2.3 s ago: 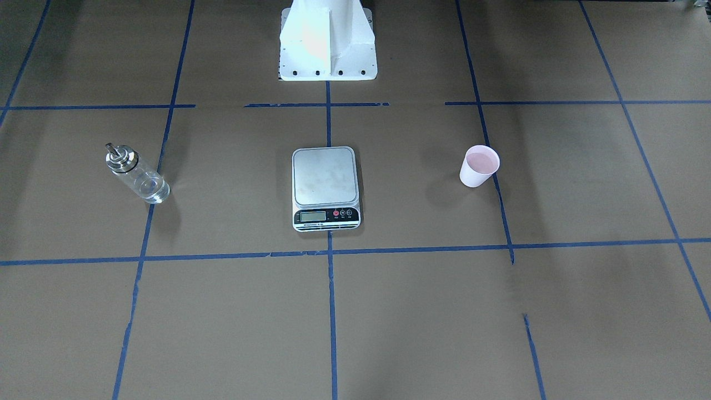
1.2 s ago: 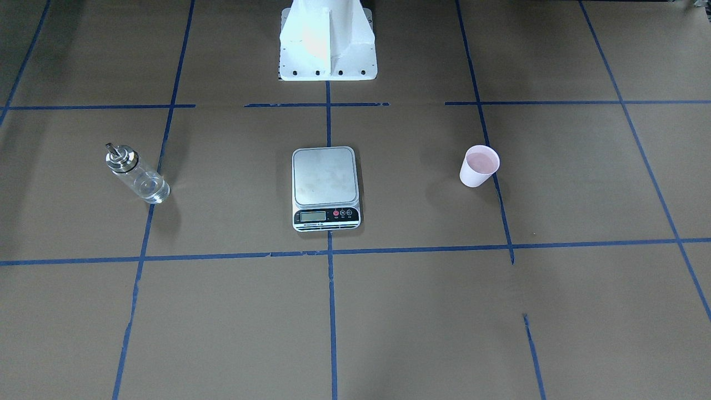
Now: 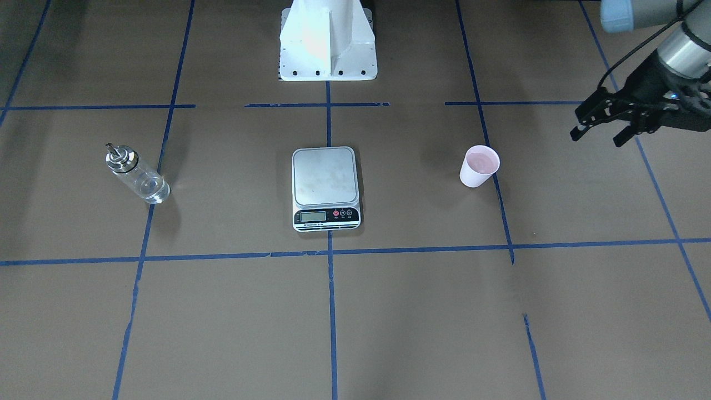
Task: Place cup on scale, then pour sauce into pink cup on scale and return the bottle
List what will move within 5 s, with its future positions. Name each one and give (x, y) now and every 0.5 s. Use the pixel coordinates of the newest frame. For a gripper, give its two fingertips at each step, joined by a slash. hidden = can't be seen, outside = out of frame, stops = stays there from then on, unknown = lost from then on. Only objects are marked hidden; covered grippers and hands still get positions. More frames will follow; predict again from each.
pink cup: (479, 166) (479, 166) (479, 166) (479, 166) (479, 166) (475, 164) (456, 152) (425, 133) (375, 146) (331, 160) (327, 163)
robot's left gripper: (614, 144)/(574, 137) (544, 143)/(509, 144) (517, 145)/(484, 149) (513, 152)/(481, 157) (510, 156)/(482, 161) (494, 161)/(486, 163) (481, 144)/(480, 145) (444, 126)/(442, 126) (384, 143)/(383, 143) (343, 152)/(342, 153) (338, 155)/(336, 155)

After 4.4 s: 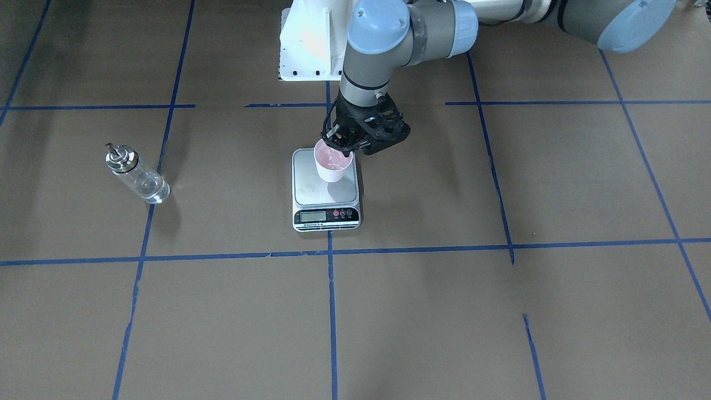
robot's left gripper: (349, 152)/(348, 152) (337, 155)/(336, 155) (339, 155)/(337, 156) (352, 142)/(322, 152) (370, 122)/(331, 131) (399, 110)/(358, 116) (427, 105)/(386, 110) (447, 108)/(405, 111) (503, 109)/(457, 109) (602, 118)/(548, 115) outside/(656, 115)
robot's right gripper: outside outside outside outside outside (20, 59)/outside (104, 53)/(54, 53) (139, 76)/(92, 75) (143, 111)/(99, 113) (140, 127)/(97, 130) (136, 138)/(91, 139)

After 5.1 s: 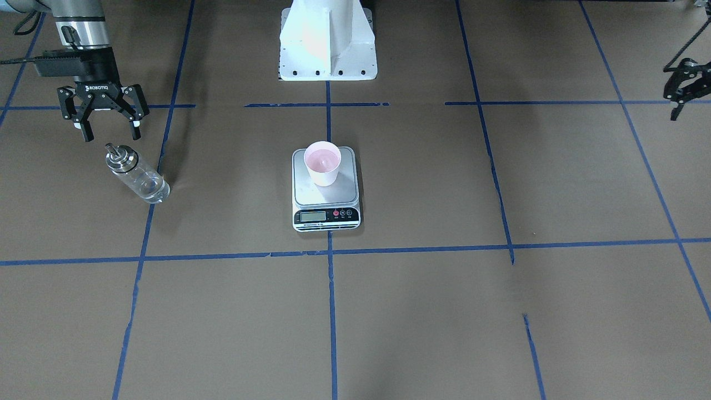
robot's left gripper: outside/(671, 117) outside stops
robot's right gripper: (137, 139)/(93, 141) (153, 149)/(110, 151) (160, 160)/(117, 161) (163, 166)/(120, 167) (163, 171)/(121, 171) (162, 172)/(120, 172) (165, 176)/(124, 175) (167, 177)/(126, 177) (166, 178)/(125, 177) (164, 180)/(123, 179) (162, 181)/(121, 180)

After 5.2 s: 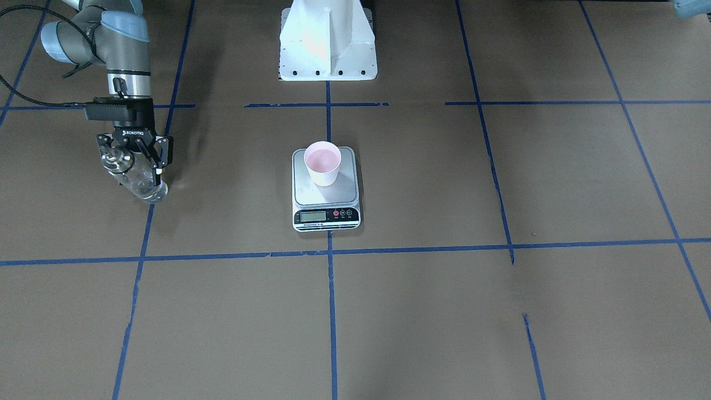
clear glass bottle with metal spout: (136, 174) (152, 168) (169, 162) (186, 155) (204, 149) (218, 147) (226, 151) (233, 155) (240, 158) (244, 158) (247, 159)
robot's left gripper: outside outside outside outside outside/(707, 130) outside/(698, 124) outside/(701, 126) outside/(709, 126) outside stops
robot's right gripper: (158, 184)/(124, 183) (156, 186)/(124, 186) (180, 179)/(143, 180) (205, 168)/(169, 170) (219, 161)/(193, 161) (218, 158)/(205, 155) (216, 161)/(209, 159) (228, 168)/(224, 166) (235, 168)/(235, 165) (236, 172)/(241, 167) (239, 167)/(250, 160)

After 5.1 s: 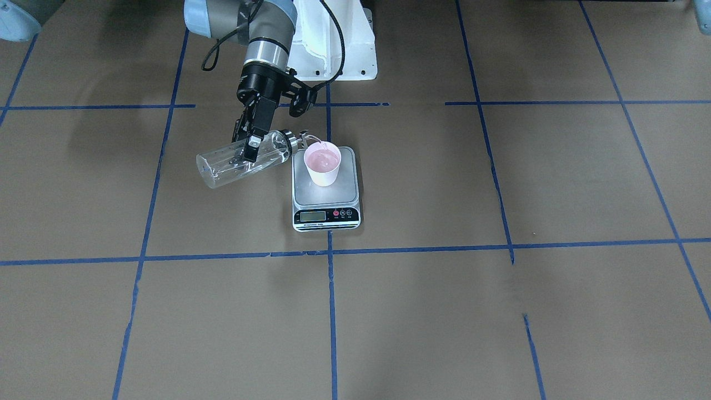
clear glass bottle with metal spout: (248, 159) (246, 157) (244, 156) (244, 156) (246, 159) (247, 162) (248, 160) (249, 158) (234, 157) (207, 157) (183, 160)
robot's right gripper: (239, 167)/(250, 159) (235, 165)/(250, 156) (234, 164)/(250, 155) (236, 165)/(249, 155) (236, 169)/(246, 159) (240, 174)/(244, 164) (247, 177)/(243, 169) (255, 174)/(245, 167) (241, 161)/(219, 158) (223, 160)/(191, 163) (200, 171)/(165, 179)

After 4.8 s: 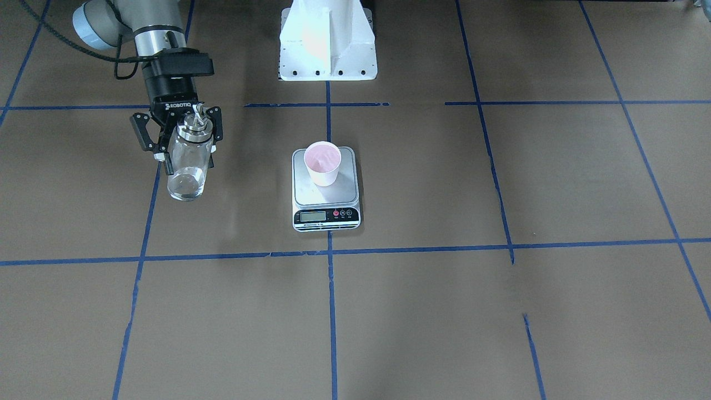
clear glass bottle with metal spout: (190, 157) (172, 165) (155, 174) (147, 182) (139, 191) (132, 197) (130, 199) (131, 199) stops
robot's right gripper: (209, 167)/(175, 174) (187, 176)/(153, 186) (180, 179)/(148, 191) (168, 185)/(137, 196) (161, 194)/(130, 205) (156, 199)/(126, 210) (154, 202)/(124, 212) (155, 201)/(125, 212) (155, 201)/(126, 211) stops

